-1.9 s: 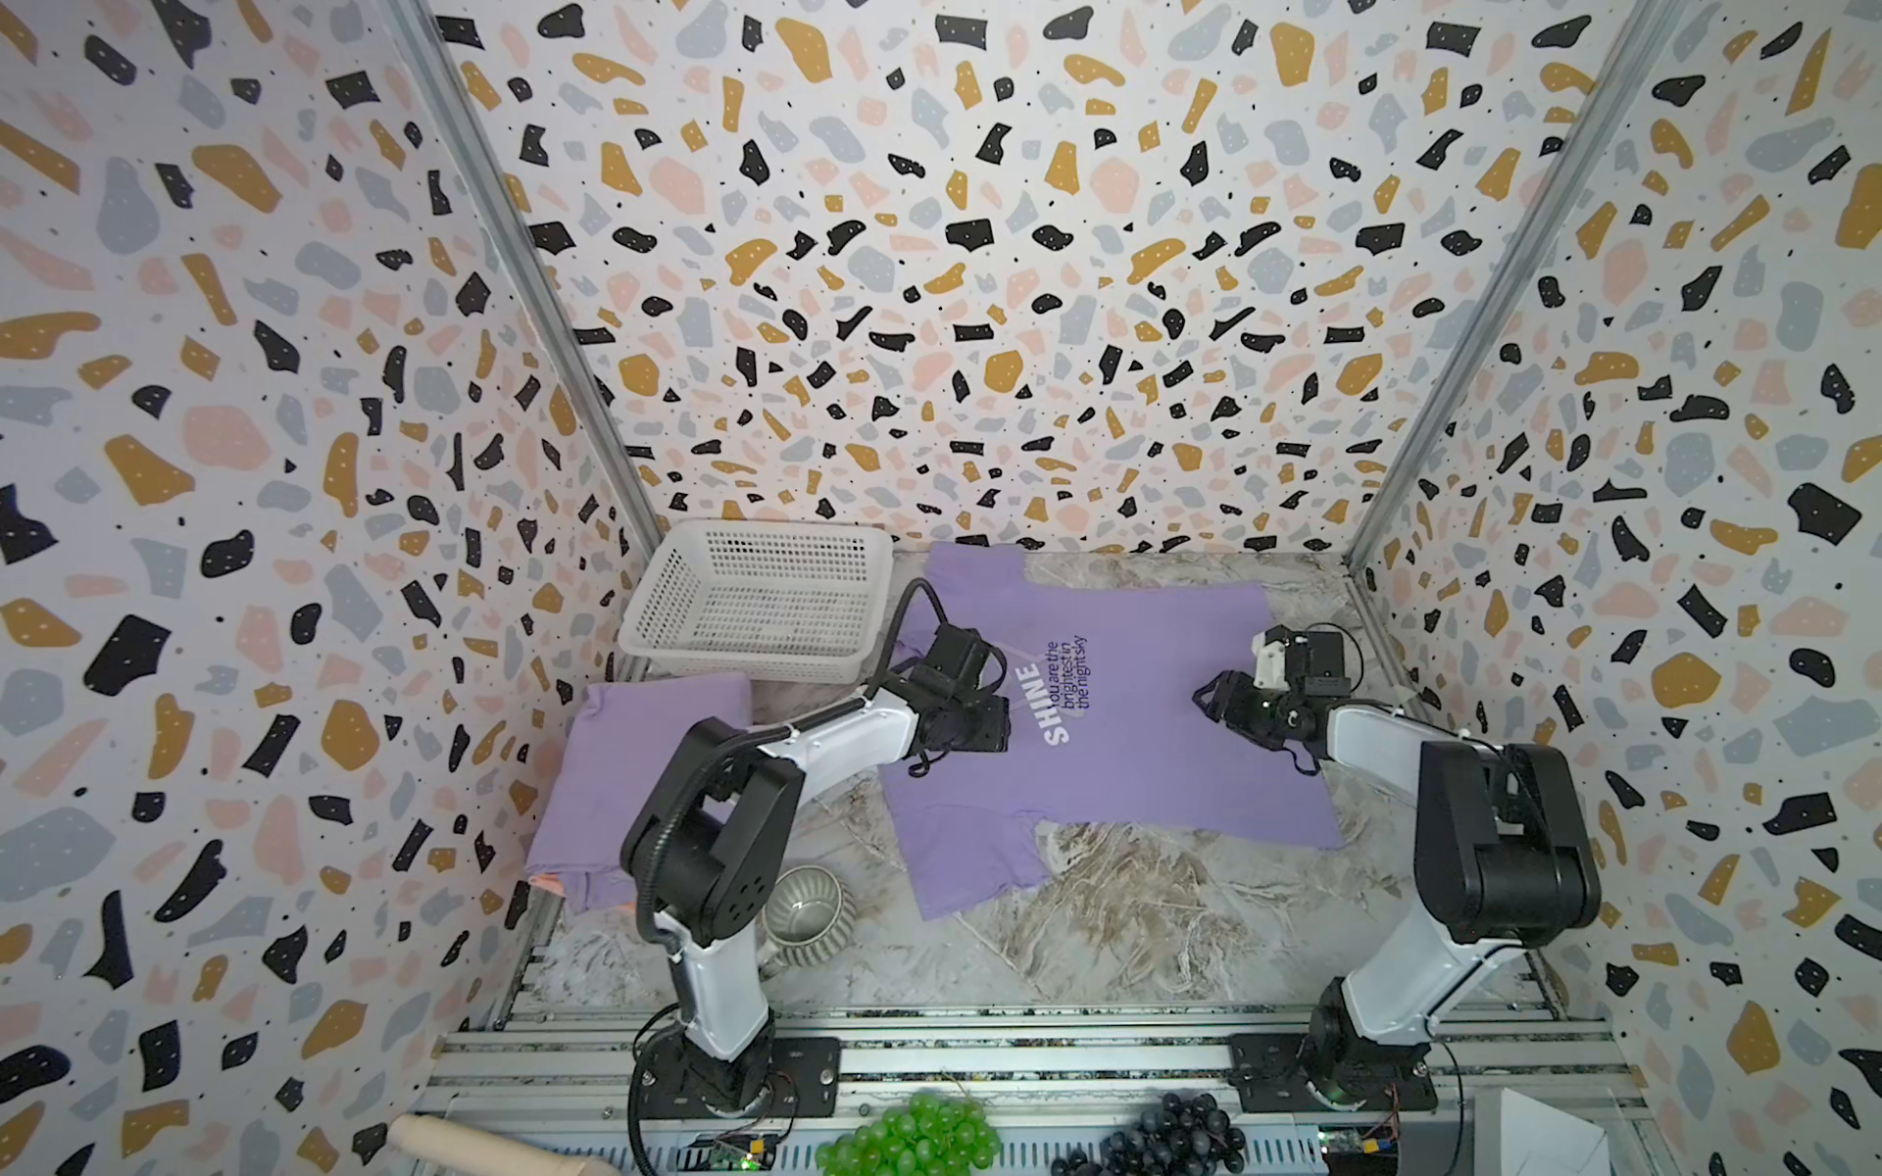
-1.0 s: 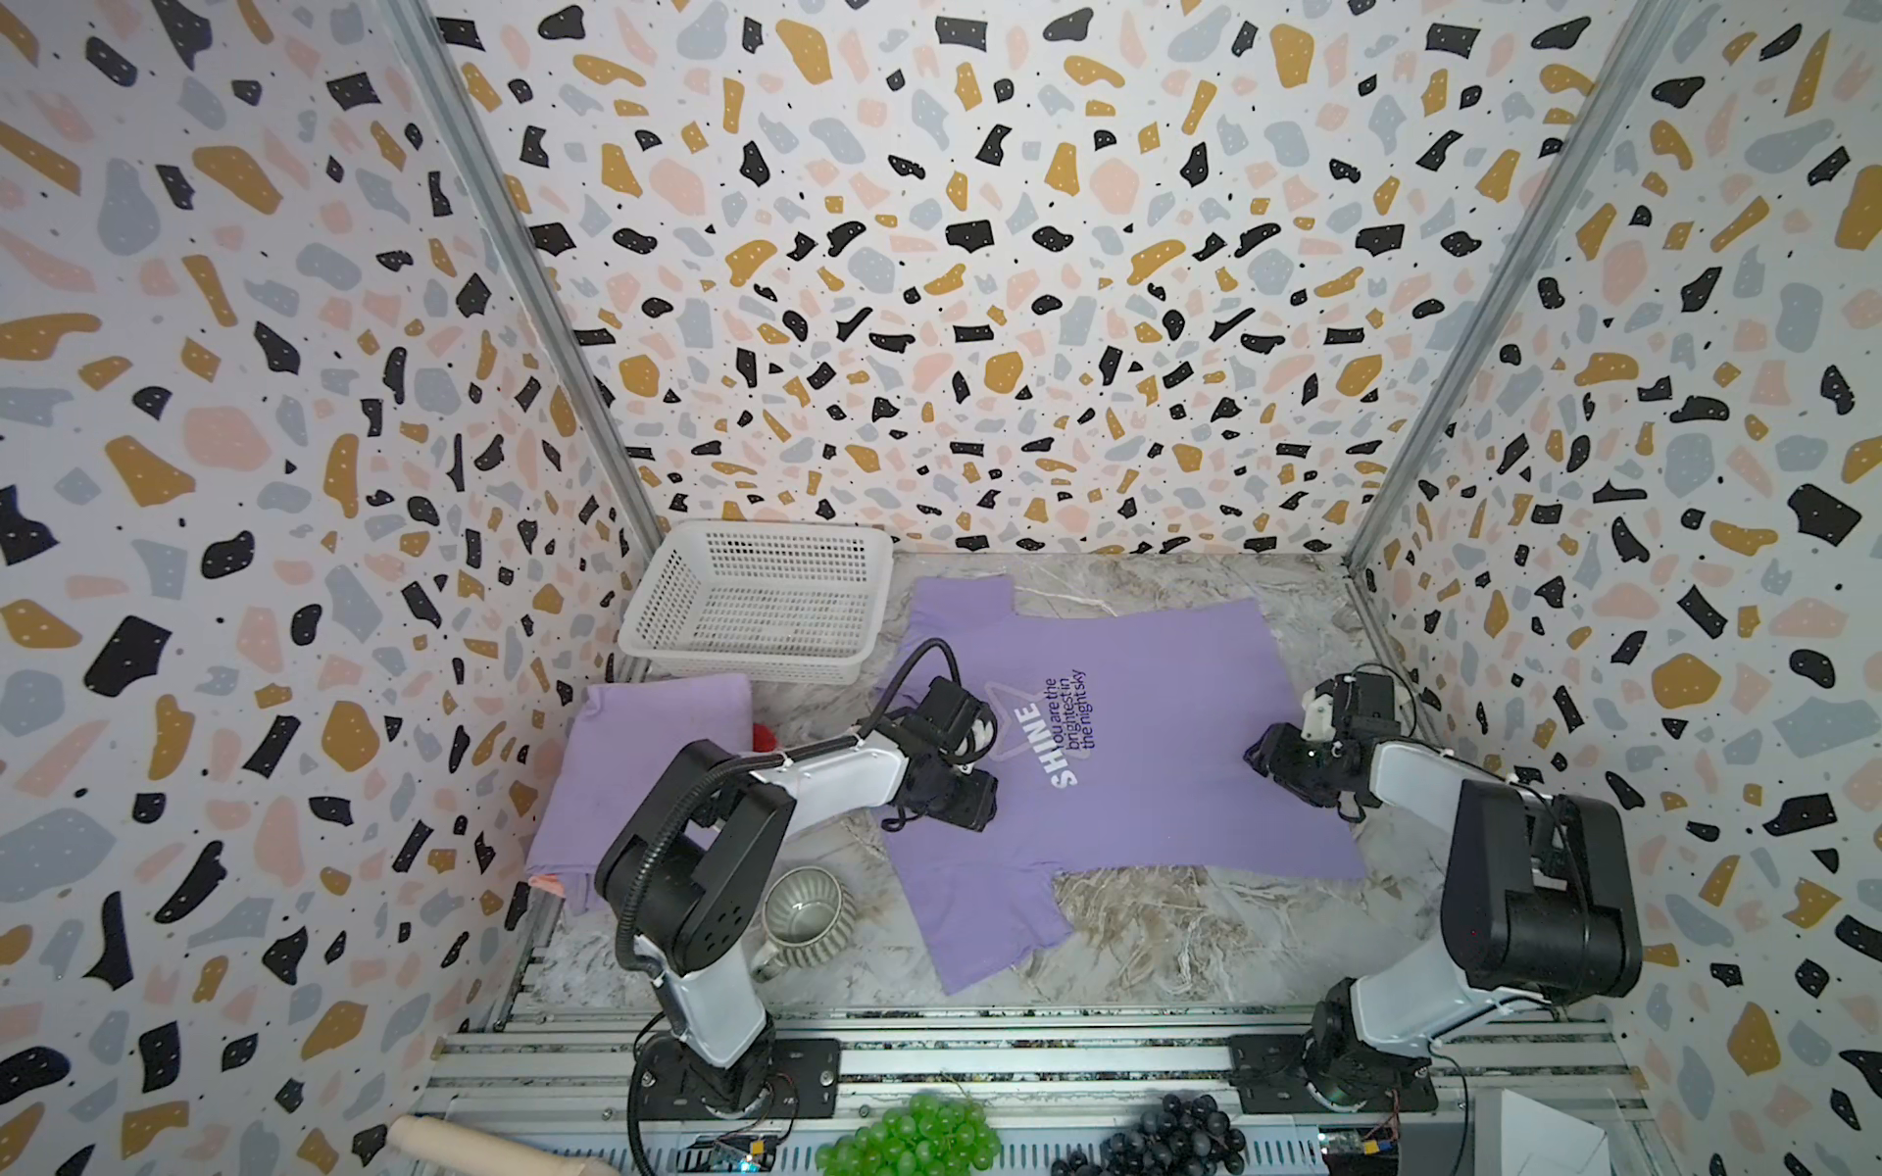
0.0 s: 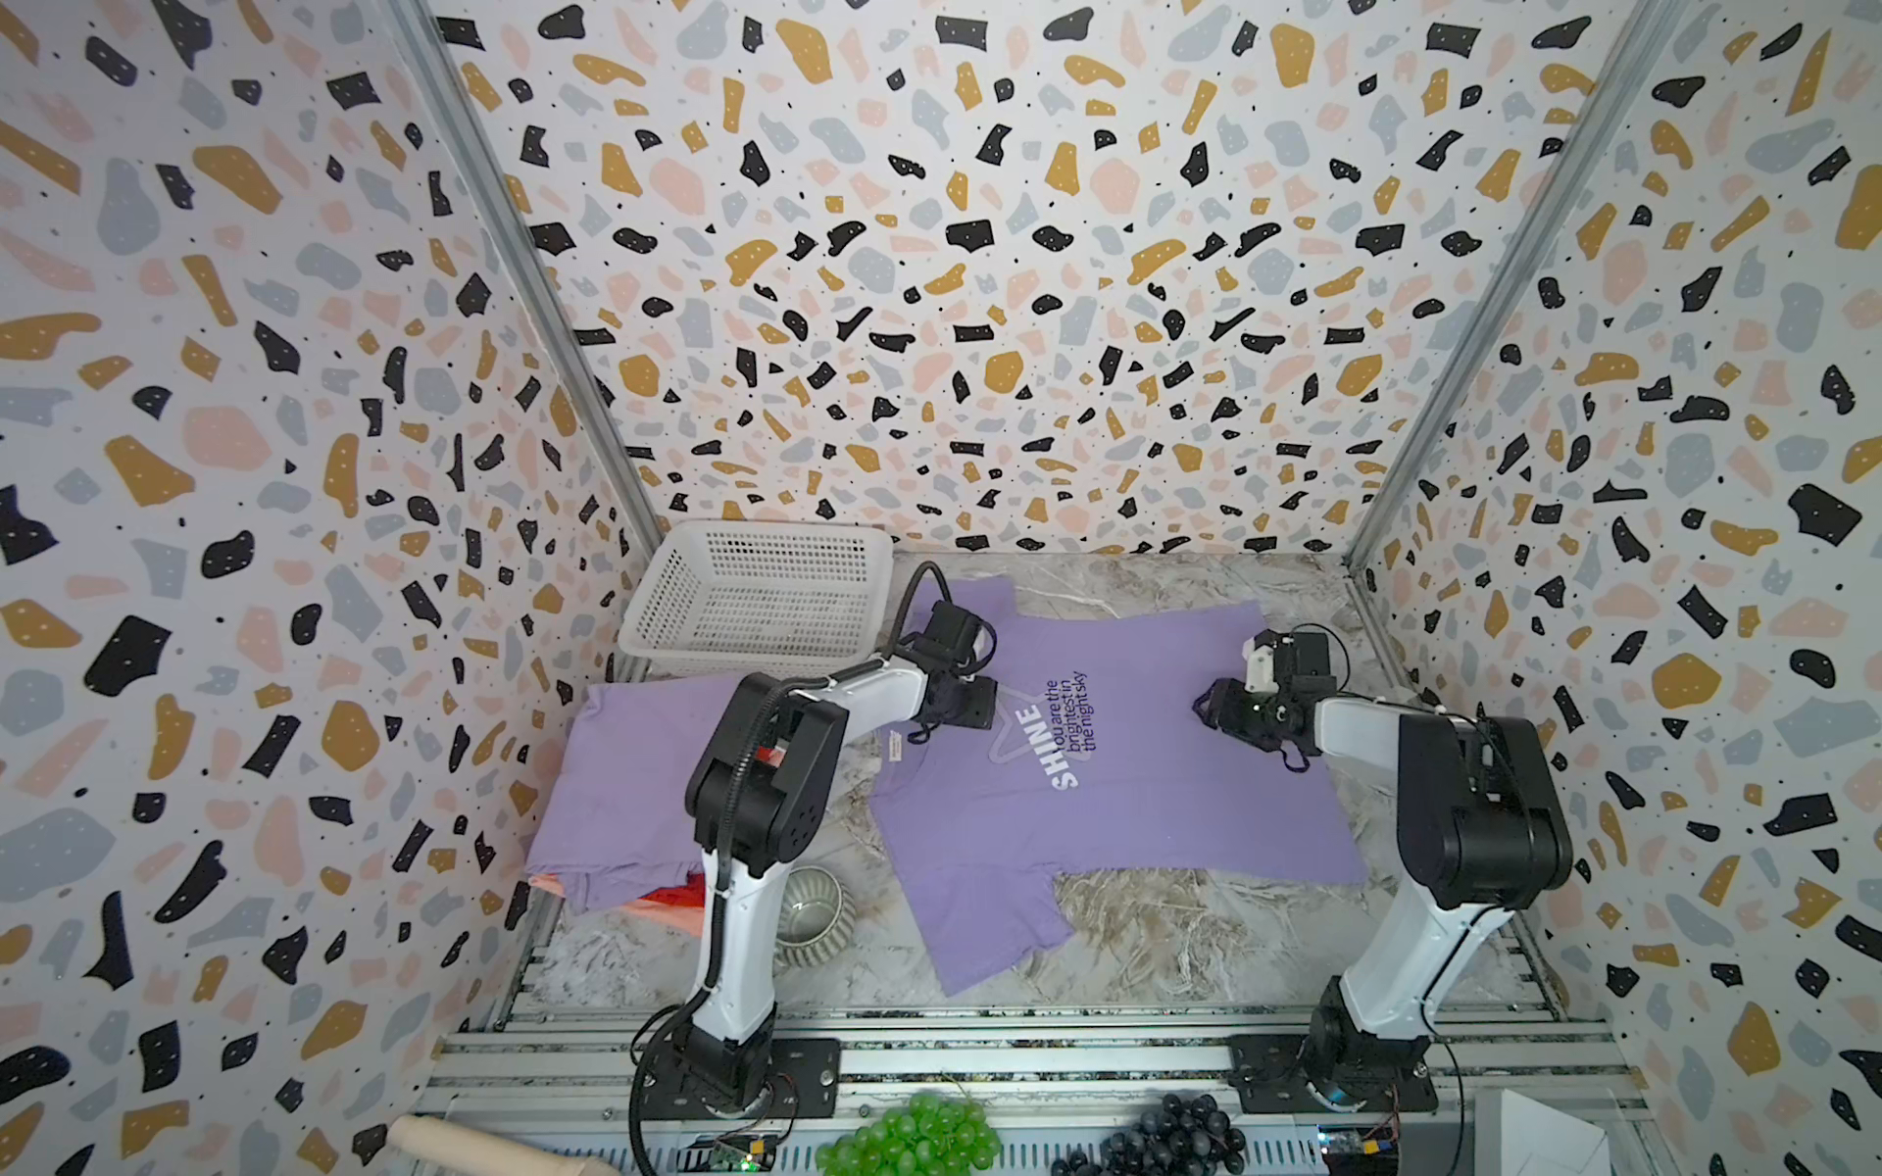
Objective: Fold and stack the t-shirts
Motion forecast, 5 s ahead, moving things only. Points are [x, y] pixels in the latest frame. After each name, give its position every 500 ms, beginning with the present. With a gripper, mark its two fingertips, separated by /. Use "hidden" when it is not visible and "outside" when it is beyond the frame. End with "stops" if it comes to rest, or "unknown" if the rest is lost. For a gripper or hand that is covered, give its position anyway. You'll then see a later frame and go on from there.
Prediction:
purple t-shirt with SHINE print: [1097, 761] [1118, 801] [1123, 811] [1119, 803] [1115, 794] [1115, 794] [1115, 794] [1115, 794] [1115, 794] [1112, 787] [1106, 750]
robot's left gripper: [959, 706]/[992, 710] [969, 752]/[1002, 759] [950, 643]/[985, 645] [965, 649]/[997, 650] [961, 629]/[993, 629] [937, 581]/[970, 579] [955, 594]/[987, 591] [980, 592]/[980, 592] [977, 584]/[977, 584] [982, 565]/[982, 565] [968, 542]/[968, 542]
robot's right gripper: [1201, 702]/[1228, 715] [1253, 744]/[1281, 762] [1250, 665]/[1278, 683] [1220, 673]/[1246, 690] [1238, 657]/[1267, 675] [1252, 577]/[1293, 593] [1279, 601]/[1322, 619] [1278, 613]/[1319, 627] [1289, 619]/[1314, 629] [1293, 615]/[1293, 615] [1331, 598]/[1331, 598]

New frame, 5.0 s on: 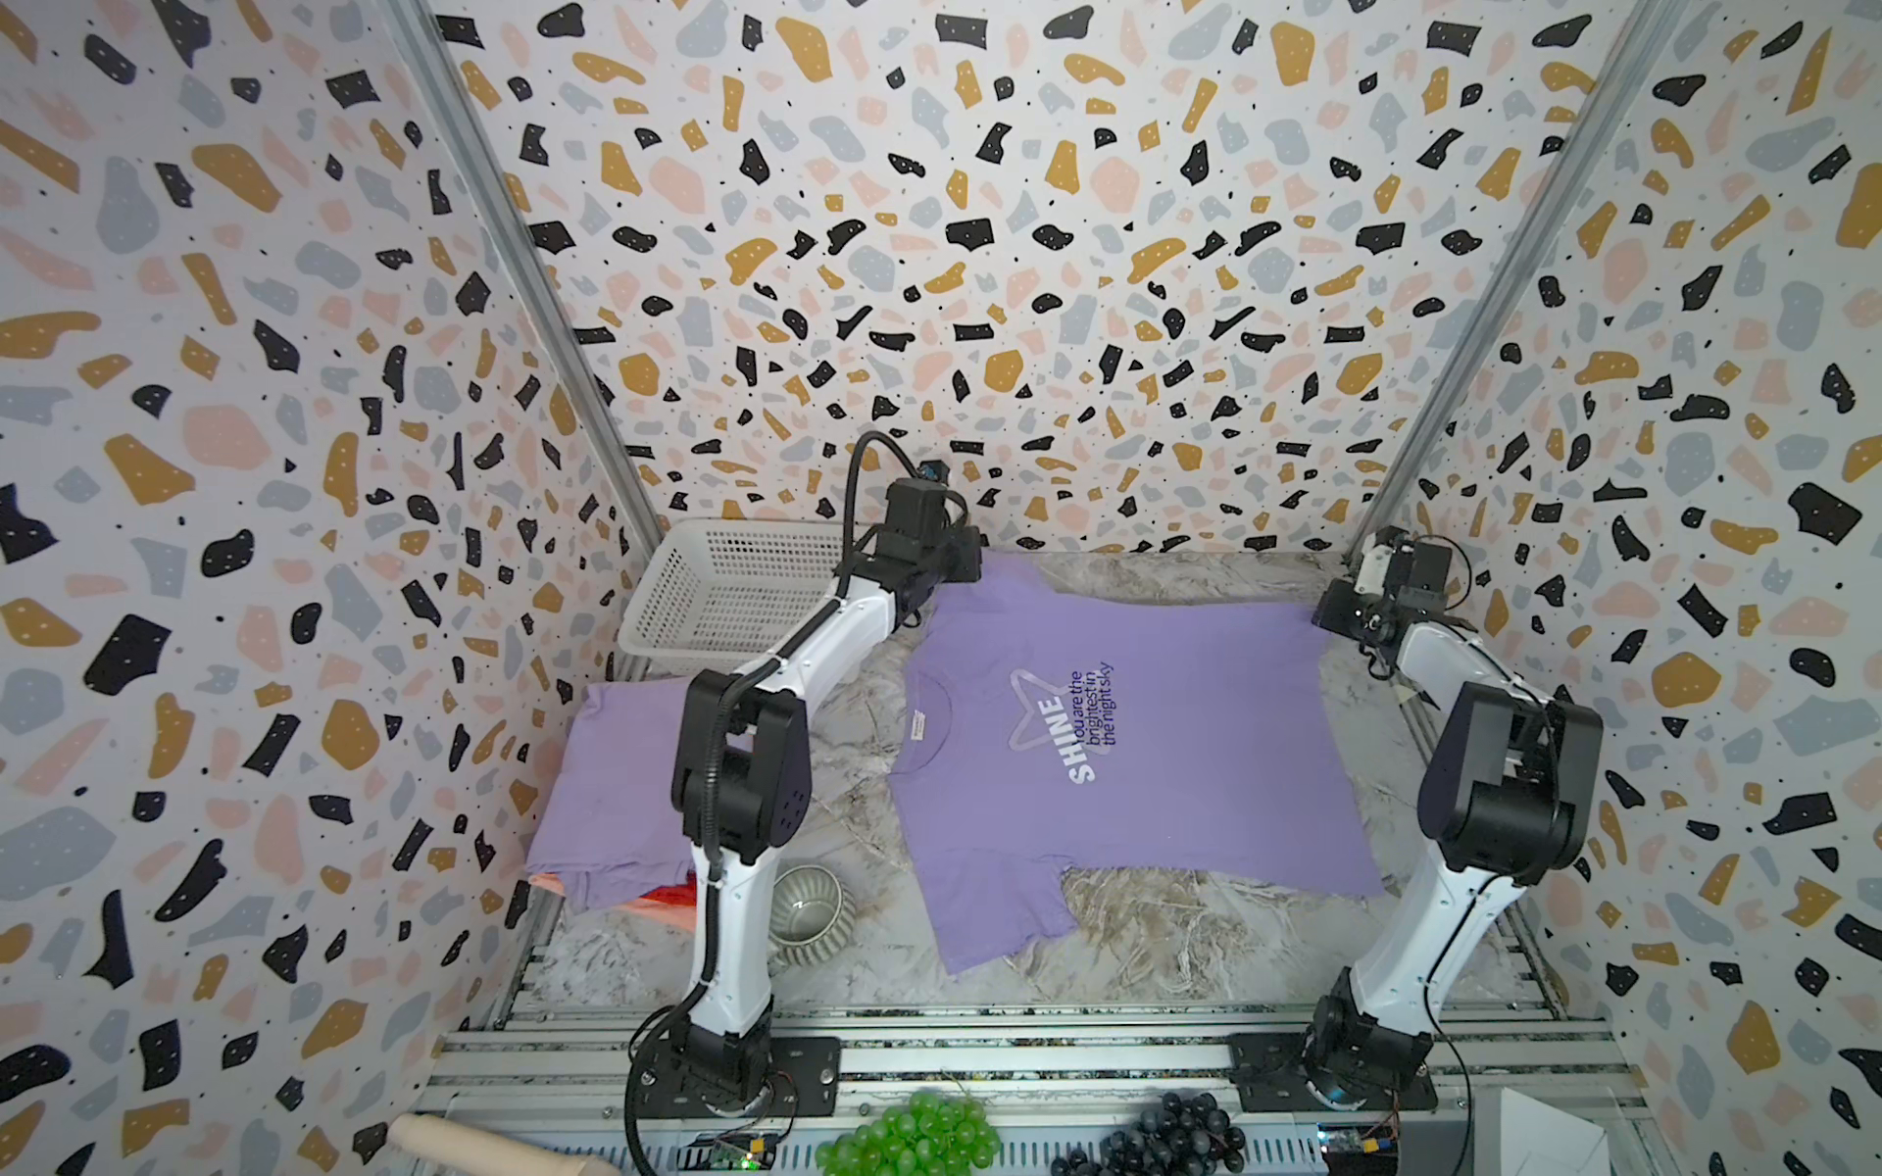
purple t-shirt with SHINE print: [1106, 750] [1106, 791] stops
robot's left gripper: [968, 542]/[968, 542] [947, 648]/[947, 648] [890, 693]/[923, 693] [949, 676]/[979, 678] [999, 689]/[1026, 692] [996, 689]/[1006, 690] [1009, 687]/[1009, 687] [990, 727]/[1016, 733] [991, 691]/[1015, 693] [1011, 763]/[1034, 766] [983, 729]/[1009, 730]
robot's right gripper: [1331, 598]/[1331, 598] [1323, 664]/[1324, 665] [1382, 678]/[1418, 702] [1256, 674]/[1284, 691] [1236, 690]/[1263, 706] [1237, 687]/[1263, 701] [1238, 687]/[1264, 700] [1242, 688]/[1268, 701] [1241, 688]/[1267, 702] [1241, 695]/[1267, 710] [1254, 687]/[1280, 702]

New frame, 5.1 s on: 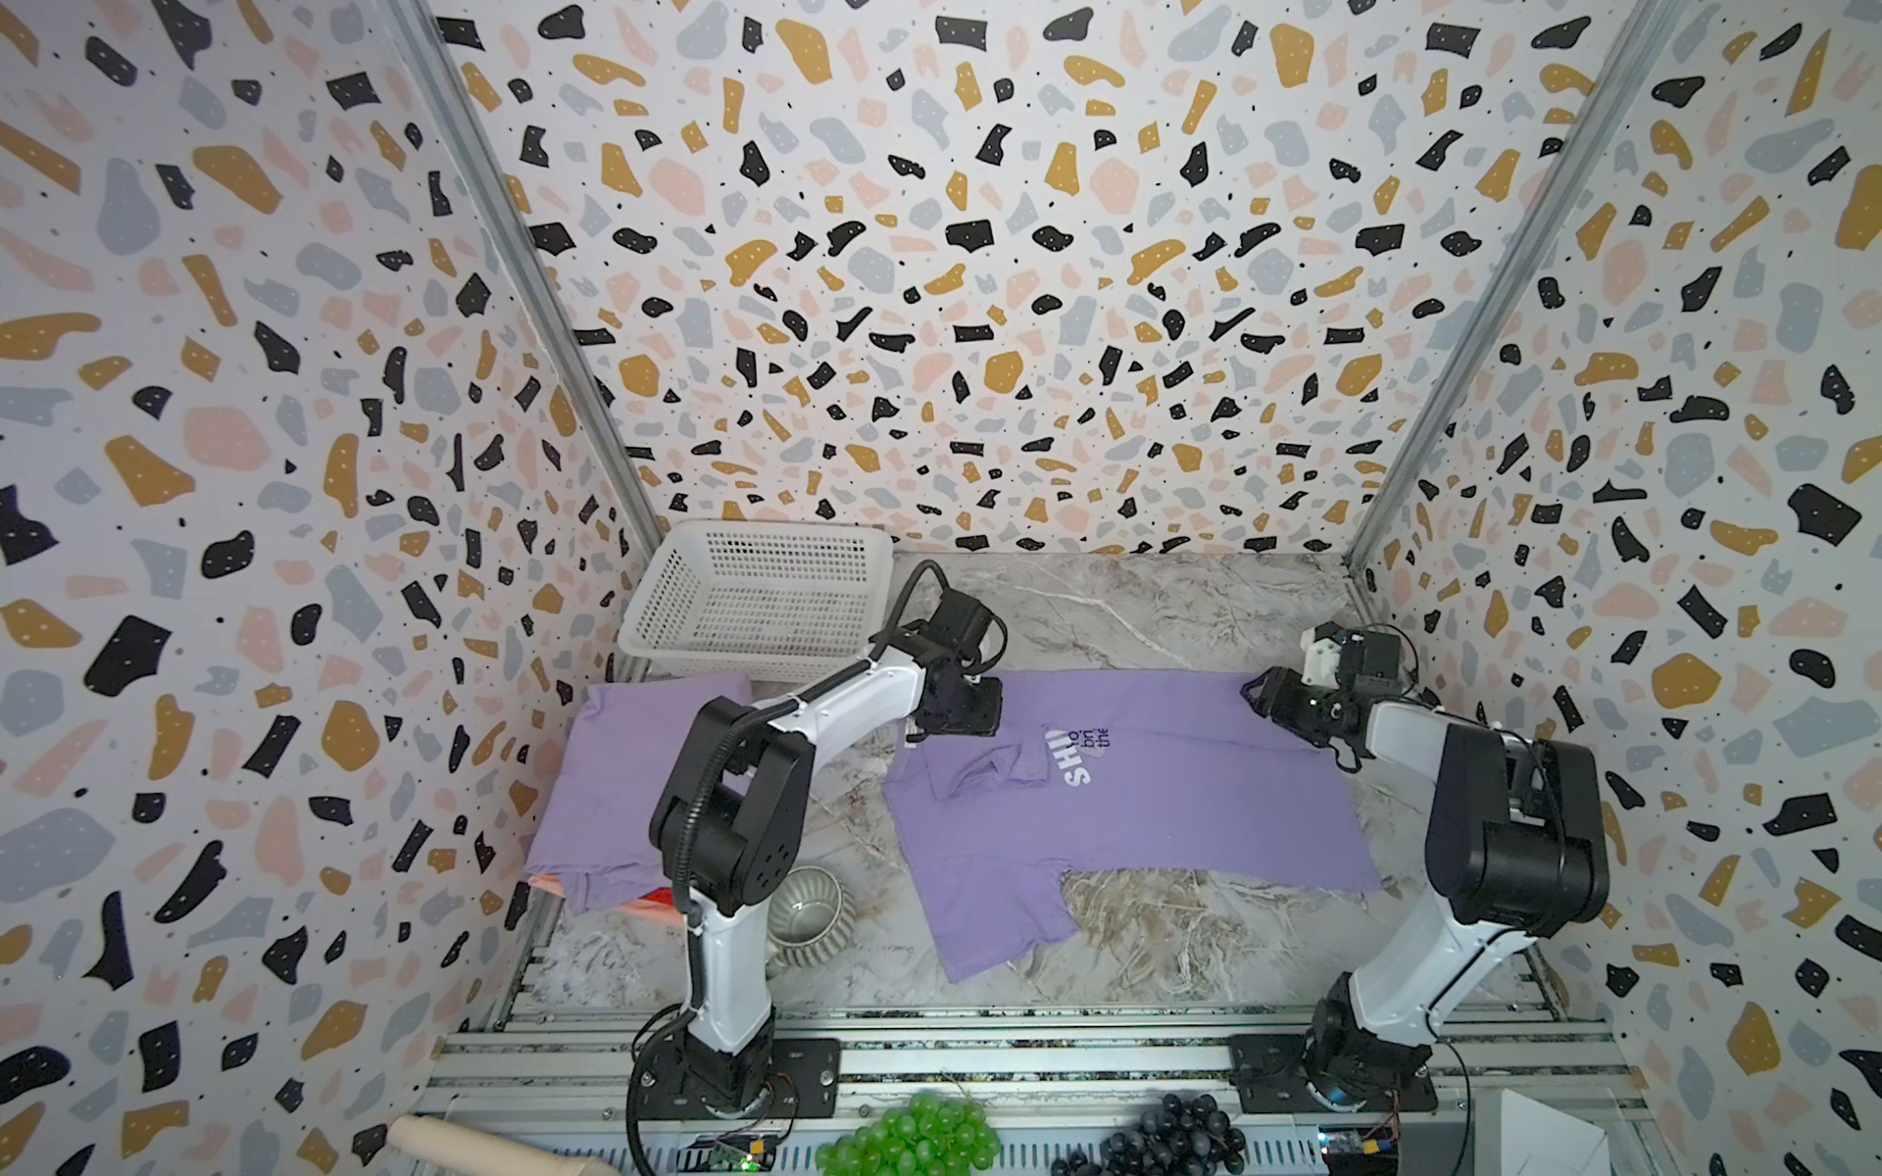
purple t-shirt with SHINE print: [1106, 794] [1103, 768] [1097, 726] [1097, 726] [1097, 726] [1097, 726] [1097, 726] [1091, 744] [1097, 711] stops
robot's left gripper: [973, 722]/[1000, 723] [966, 689]/[991, 688] [968, 624]/[992, 619] [962, 609]/[989, 605] [901, 825]/[936, 824] [911, 853]/[947, 850] [946, 836]/[946, 836] [944, 842]/[944, 842] [953, 681]/[953, 681] [932, 657]/[932, 657] [915, 632]/[939, 623]
robot's right gripper: [1246, 685]/[1272, 700] [1233, 665]/[1258, 680] [1224, 600]/[1247, 614] [1254, 627]/[1287, 644] [1335, 783]/[1376, 823] [1321, 807]/[1362, 851] [1308, 804]/[1308, 805] [1337, 787]/[1337, 787] [1315, 702]/[1315, 702] [1300, 681]/[1300, 681] [1291, 645]/[1309, 672]

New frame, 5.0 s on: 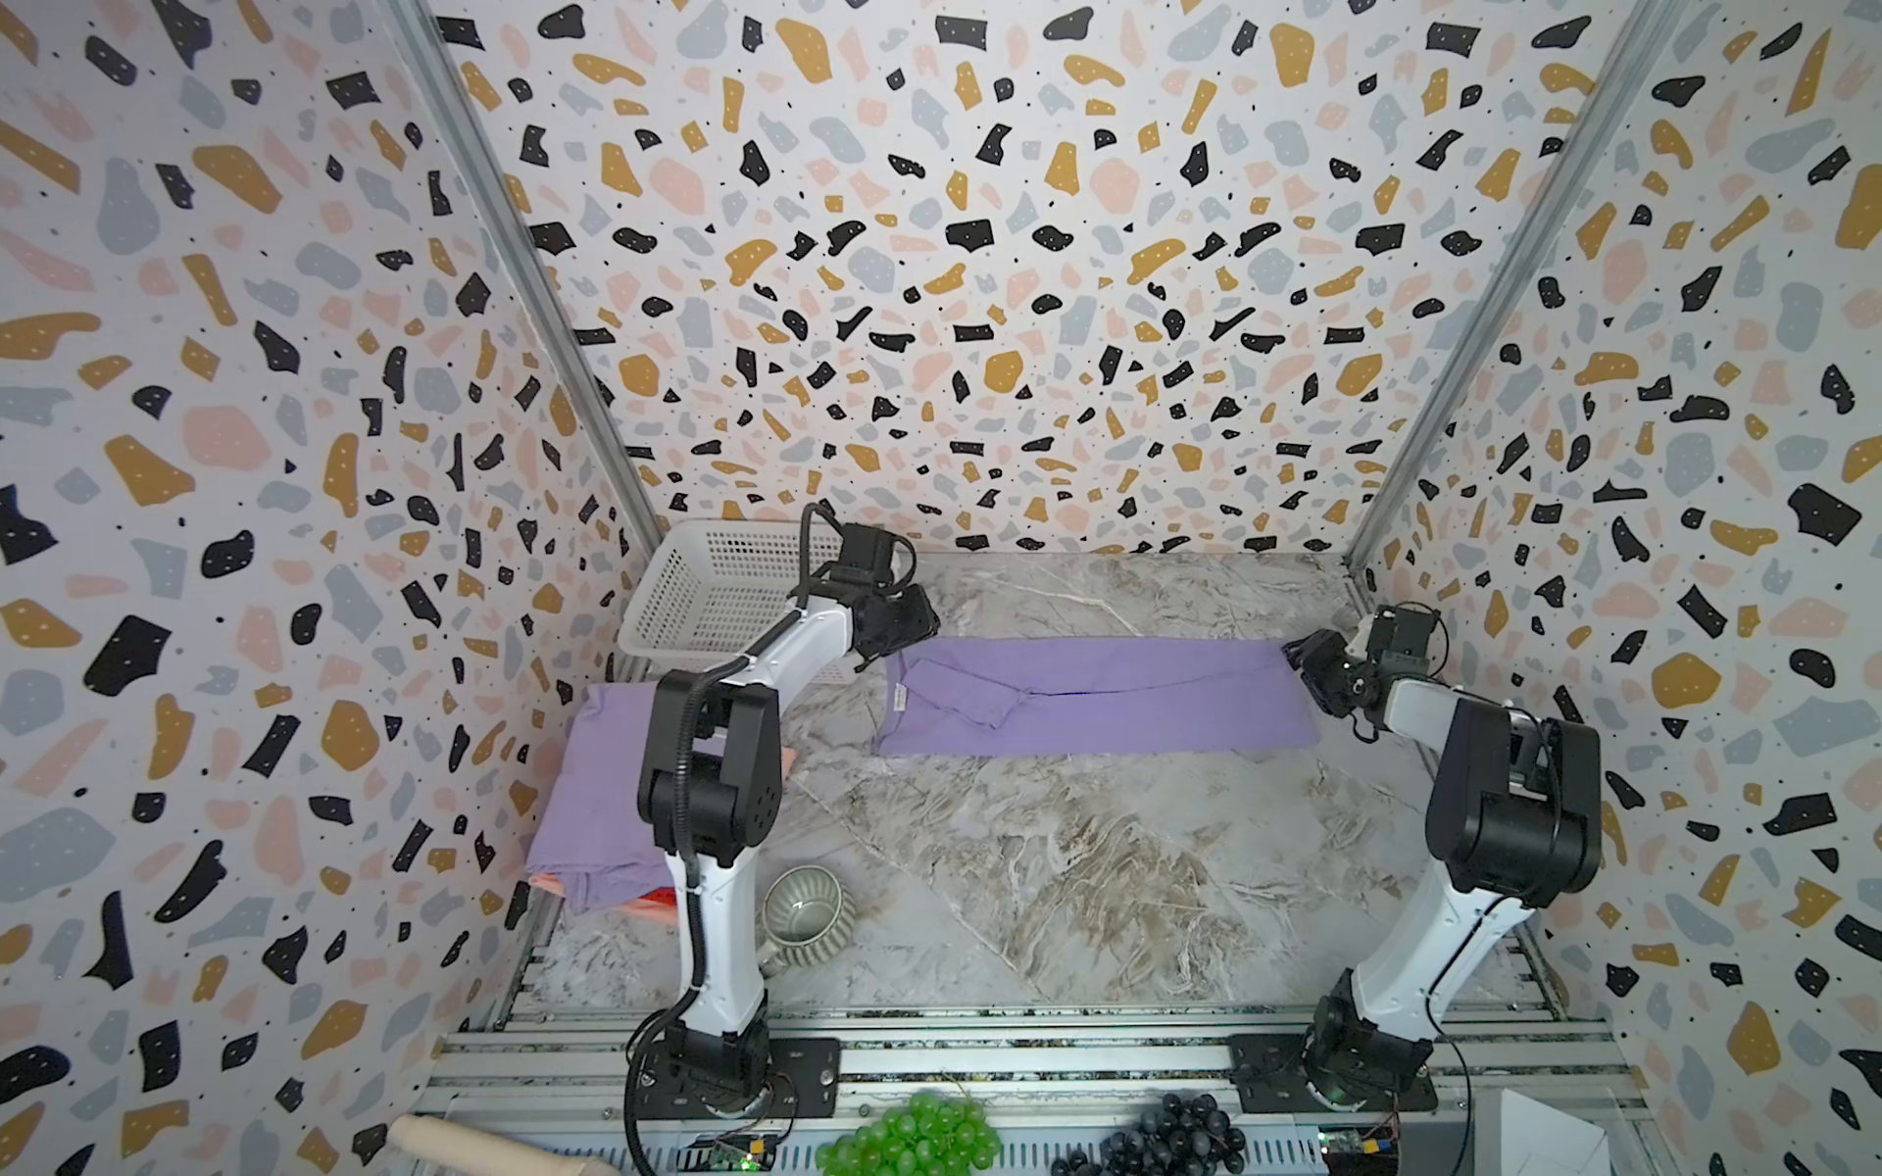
purple t-shirt with SHINE print: [1097, 697] [1097, 697] [1097, 697] [1097, 697] [1097, 700] [1096, 708] [1092, 727] [1088, 747] [1079, 766] stops
robot's left gripper: [915, 630]/[939, 620] [954, 674]/[983, 667] [977, 729]/[1008, 719] [1001, 707]/[1001, 707] [1008, 654]/[1030, 646] [953, 619]/[981, 609] [946, 692]/[974, 687] [963, 665]/[990, 659] [1020, 612]/[1044, 606] [1027, 616]/[1055, 612] [1018, 660]/[1046, 657]
robot's right gripper: [1292, 643]/[1309, 669] [1264, 648]/[1285, 672] [1213, 676]/[1235, 697] [1203, 689]/[1224, 708] [1204, 703]/[1225, 722] [1212, 698]/[1236, 717] [1193, 662]/[1218, 679] [1174, 695]/[1200, 709] [1081, 812]/[1110, 822] [1086, 803]/[1118, 809] [1089, 833]/[1119, 838]

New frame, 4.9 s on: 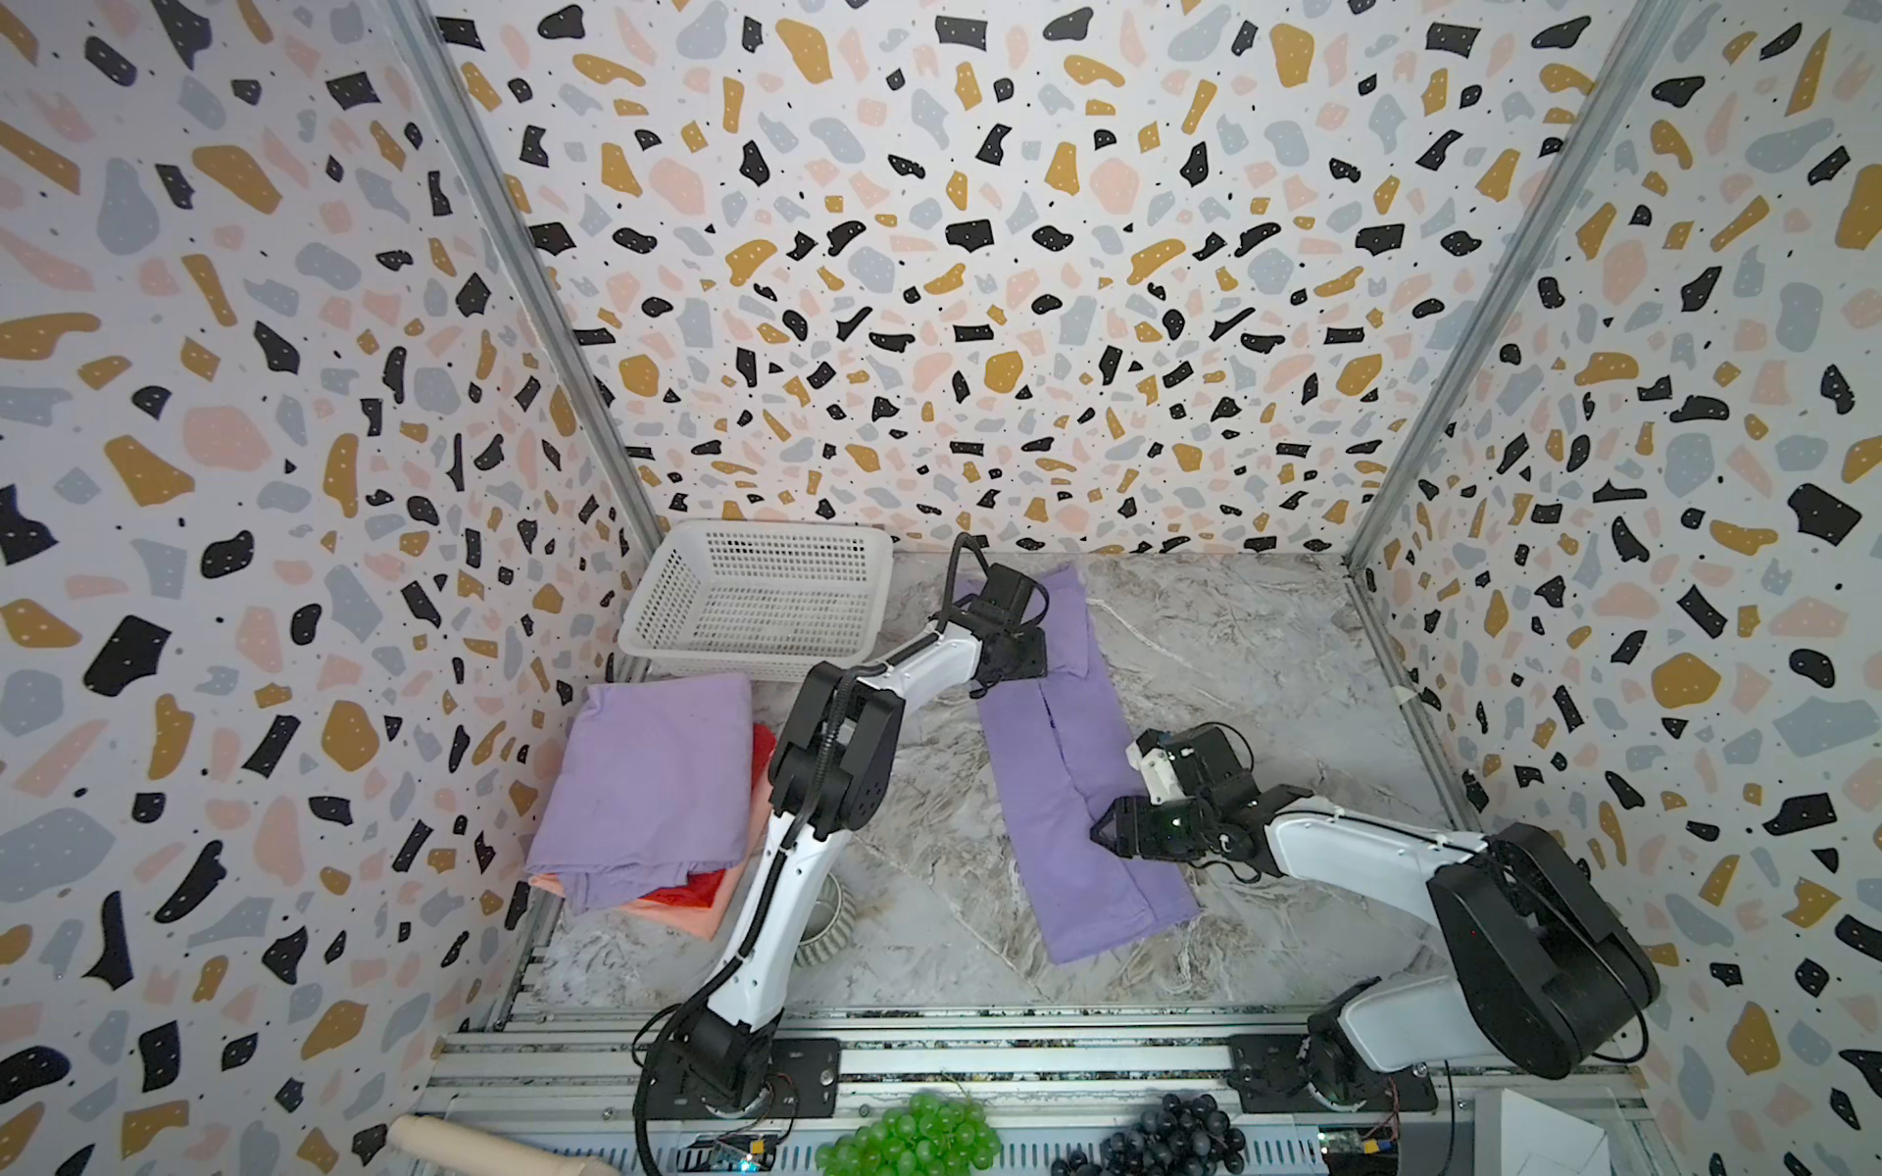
purple t-shirt with SHINE print: [1076, 773] [1076, 756] [1076, 756] [1076, 756] [1076, 756] [1076, 756] [1075, 732] [1074, 698] [1071, 679] stops
robot's left gripper: [1015, 663]/[1044, 660] [1044, 640]/[1071, 635] [1029, 667]/[1060, 664] [989, 873]/[1023, 873] [993, 895]/[1027, 893] [1006, 927]/[1029, 927] [1030, 902]/[1030, 902] [1052, 752]/[1052, 752] [1032, 674]/[1032, 674] [980, 687]/[1013, 680] [976, 811]/[1008, 799]
robot's right gripper: [1090, 831]/[1120, 836] [1090, 833]/[1120, 839] [1135, 804]/[1168, 811] [1154, 846]/[1187, 855] [1155, 902]/[1187, 918] [1137, 908]/[1154, 917] [1144, 897]/[1147, 899] [1113, 732]/[1116, 733] [1104, 677]/[1116, 682] [1125, 682]/[1157, 696] [1140, 792]/[1170, 811]

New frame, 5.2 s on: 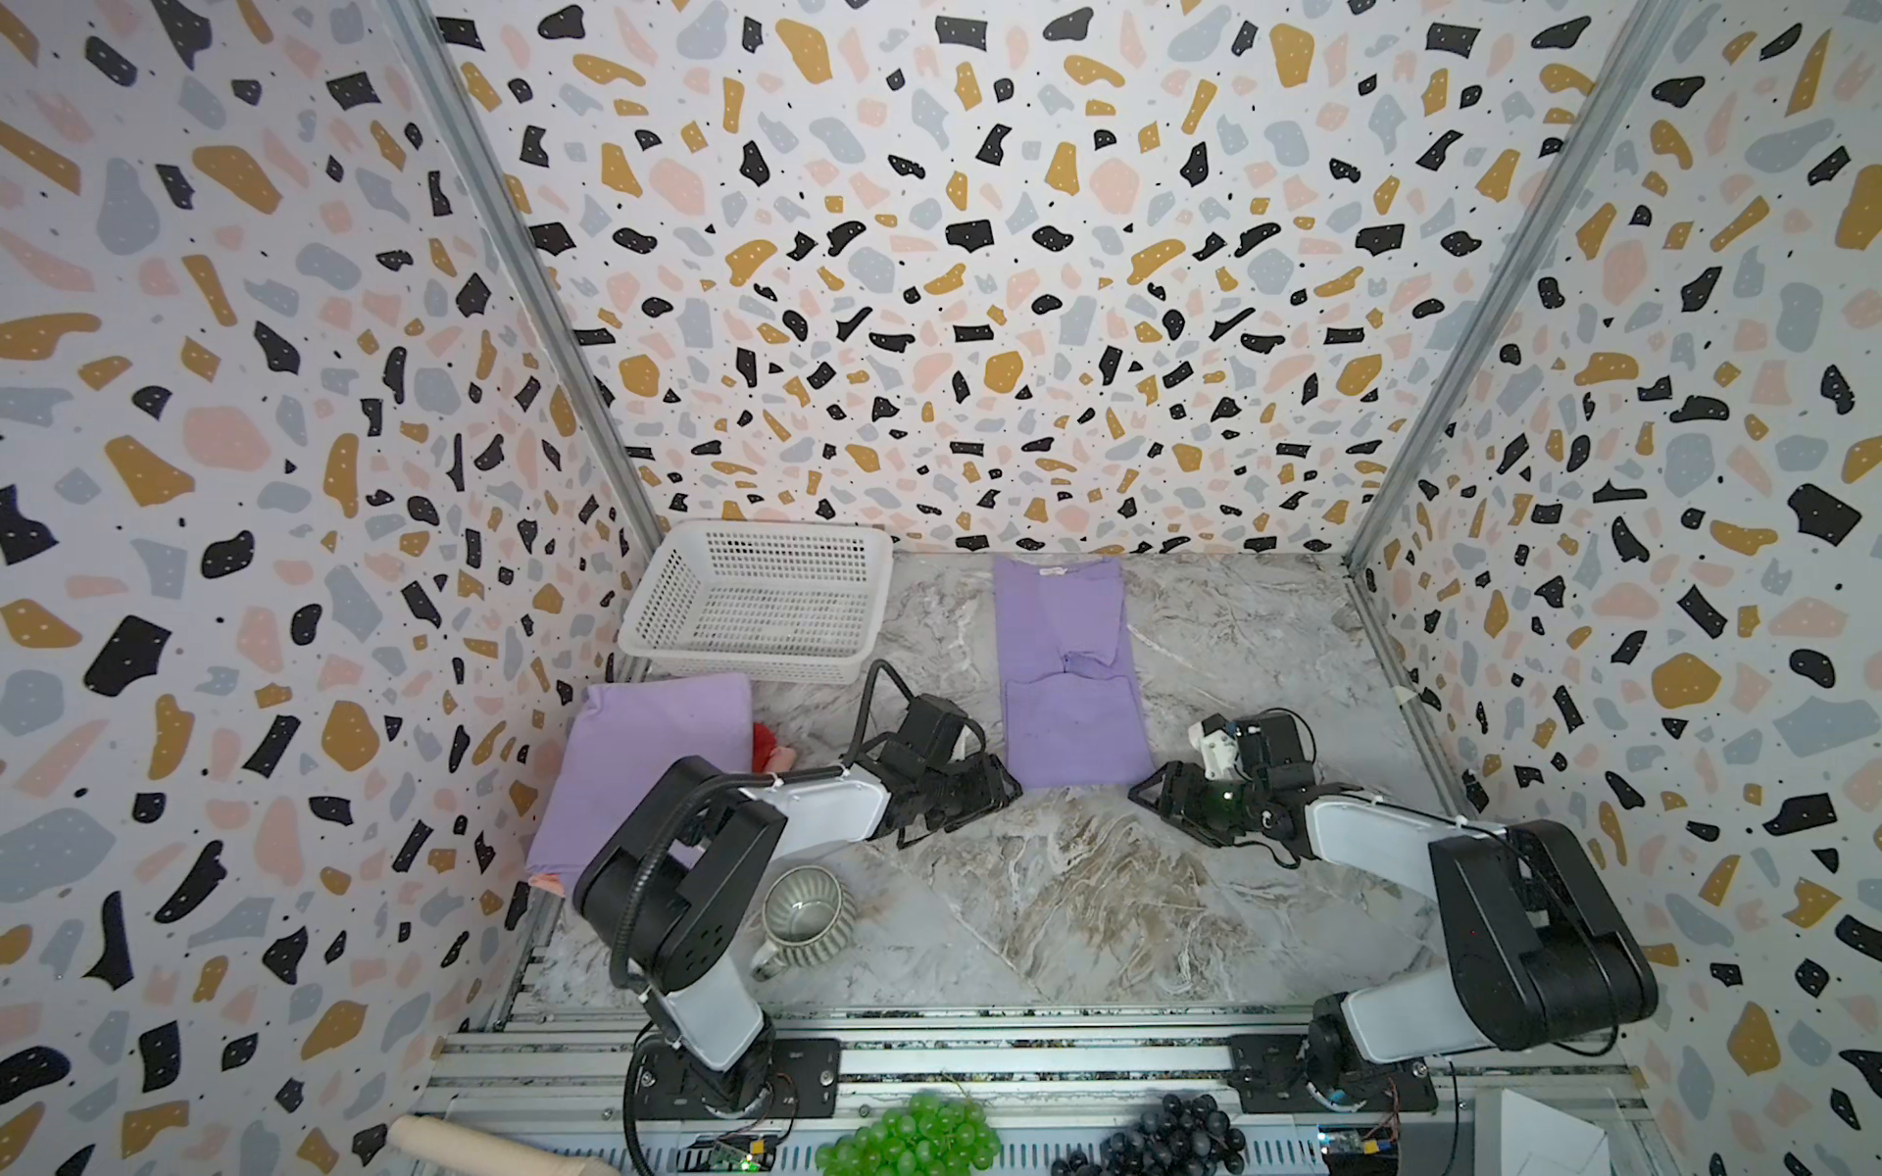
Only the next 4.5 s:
purple t-shirt with SHINE print: [1070, 676] [1070, 676] [1064, 717] [1056, 734] [1052, 712] [1050, 709] [1050, 709] [1053, 708] [1060, 706] [1068, 721]
robot's left gripper: [989, 803]/[1019, 789] [1024, 780]/[1024, 780] [1020, 848]/[1020, 848] [1024, 761]/[1024, 761] [991, 655]/[1007, 648] [949, 628]/[984, 611] [949, 748]/[989, 734] [972, 767]/[996, 756] [1021, 763]/[1024, 761] [1049, 783]/[1063, 774]
robot's right gripper: [1133, 791]/[1161, 810] [1126, 770]/[1132, 774] [1133, 806]/[1135, 807] [1106, 745]/[1109, 745] [1088, 640]/[1106, 647] [1093, 626]/[1125, 640] [1080, 713]/[1112, 729] [1071, 769]/[1101, 797] [1065, 751]/[1089, 788] [1066, 749]/[1076, 777]

